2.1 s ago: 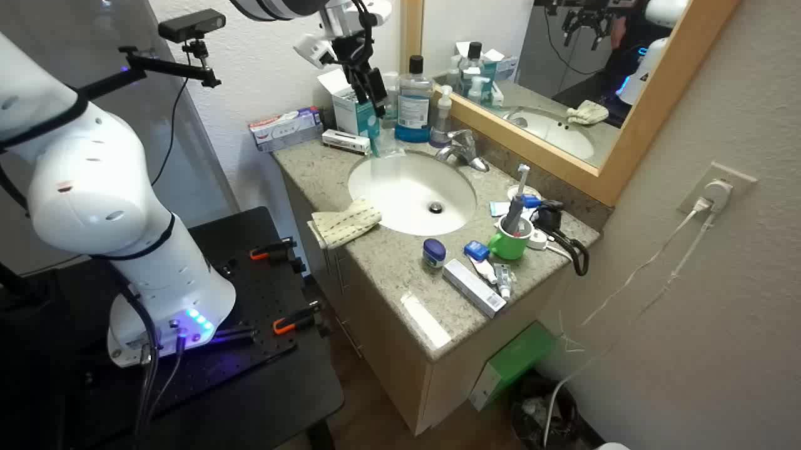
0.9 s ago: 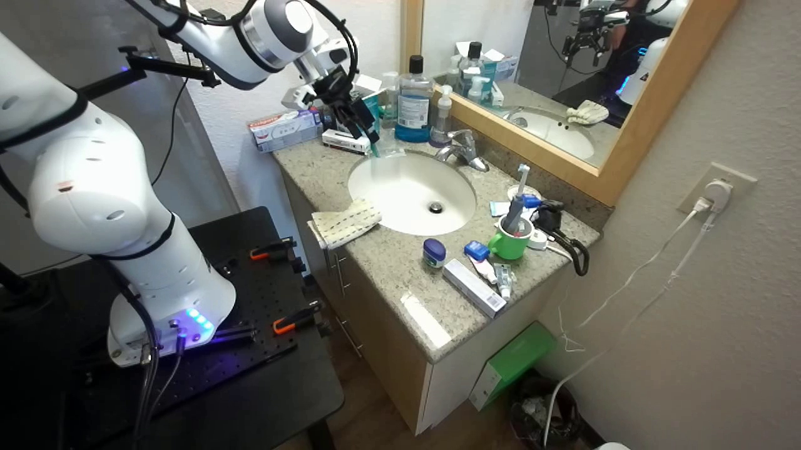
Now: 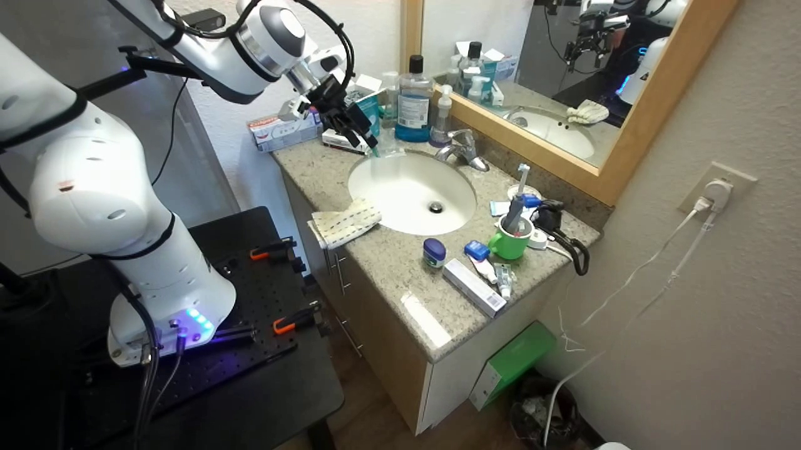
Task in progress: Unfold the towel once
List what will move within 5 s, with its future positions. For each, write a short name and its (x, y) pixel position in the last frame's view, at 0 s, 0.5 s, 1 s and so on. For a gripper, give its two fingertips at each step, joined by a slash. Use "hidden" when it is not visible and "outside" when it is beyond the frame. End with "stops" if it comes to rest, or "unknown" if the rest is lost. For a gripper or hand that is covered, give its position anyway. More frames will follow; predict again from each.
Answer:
gripper: (374, 145)/(357, 144) (372, 150)/(356, 151) (366, 164)/(354, 163) (360, 183)/(348, 180) (359, 192)/(344, 191) (358, 192)/(341, 193) (363, 199)/(347, 199) (365, 204)/(351, 203) (361, 205)/(358, 205) (357, 205)/(356, 205) (344, 211)/(343, 211)

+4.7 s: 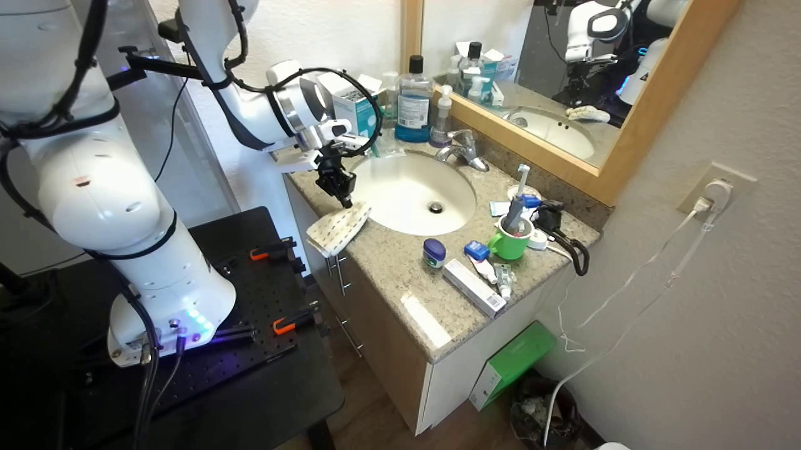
cream patterned towel: (338, 229) (338, 233) (341, 223) (342, 219) (342, 217) (346, 214) (346, 213) (346, 211) (349, 222) (353, 230) (355, 231)
gripper: (349, 207)/(348, 207) (347, 208)/(346, 208) (352, 193)/(351, 193) (357, 189)/(356, 189) (359, 189)/(358, 188) (365, 186)/(364, 186) (365, 186)/(364, 186) (361, 179)/(360, 179) (363, 196)/(362, 196) (378, 214)/(377, 213) (388, 214)/(387, 213)

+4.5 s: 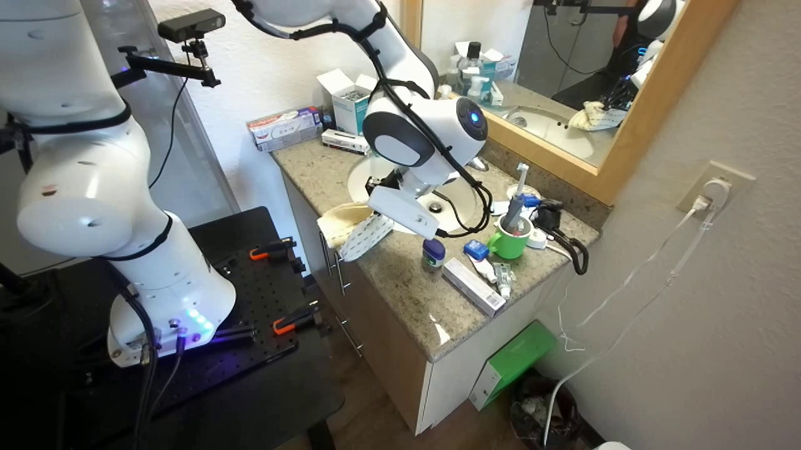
gripper: (379, 214)/(378, 213) (389, 214)/(388, 214) (392, 226)/(391, 225) (397, 230)/(396, 230) (400, 230)/(399, 229) (393, 232)/(392, 231) (389, 233)/(388, 232) (398, 240)/(381, 228) (394, 224)/(359, 206) (372, 199)/(333, 188) (367, 188)/(329, 182)

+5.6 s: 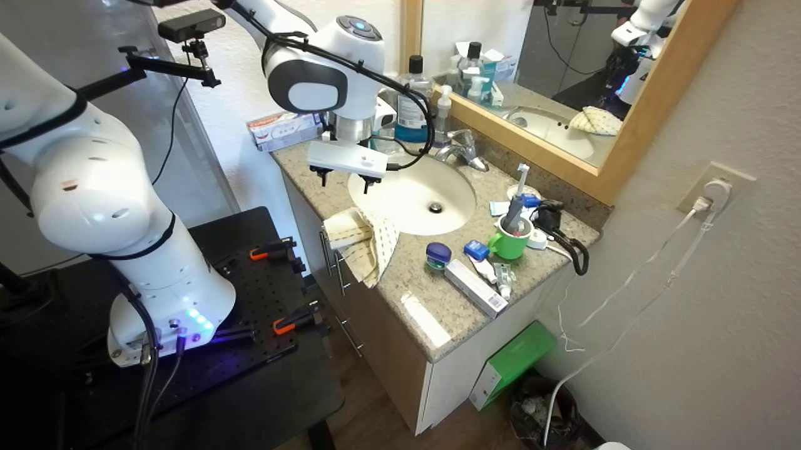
gripper: (365, 190)/(327, 185) (366, 203)/(329, 198) (362, 210)/(327, 205) (365, 206)/(330, 205) (359, 217)/(324, 219) (359, 215)/(324, 220) (358, 207)/(325, 215) (345, 220)/(315, 230) (345, 213)/(320, 225) (339, 197)/(323, 213) (337, 199)/(323, 215)

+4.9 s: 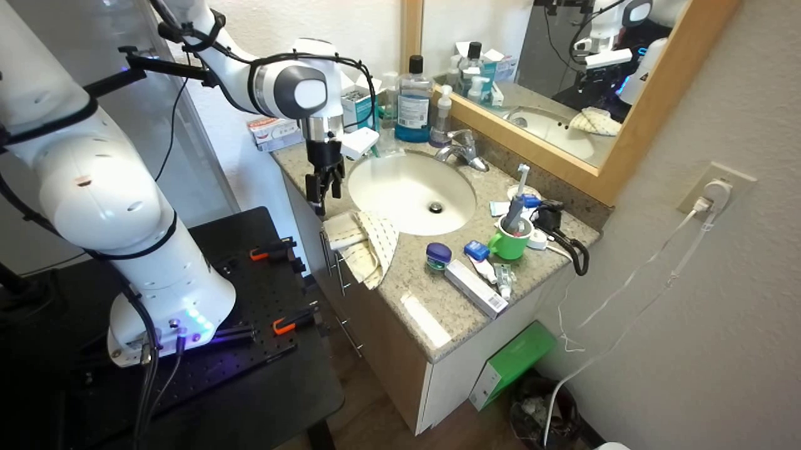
gripper: (337, 198)/(323, 214) (339, 206)/(329, 222) (342, 208)/(338, 225) (341, 211)/(338, 228) (341, 221)/(340, 229) (341, 226)/(341, 227) (346, 234)/(346, 234) (354, 239)/(355, 240) stops

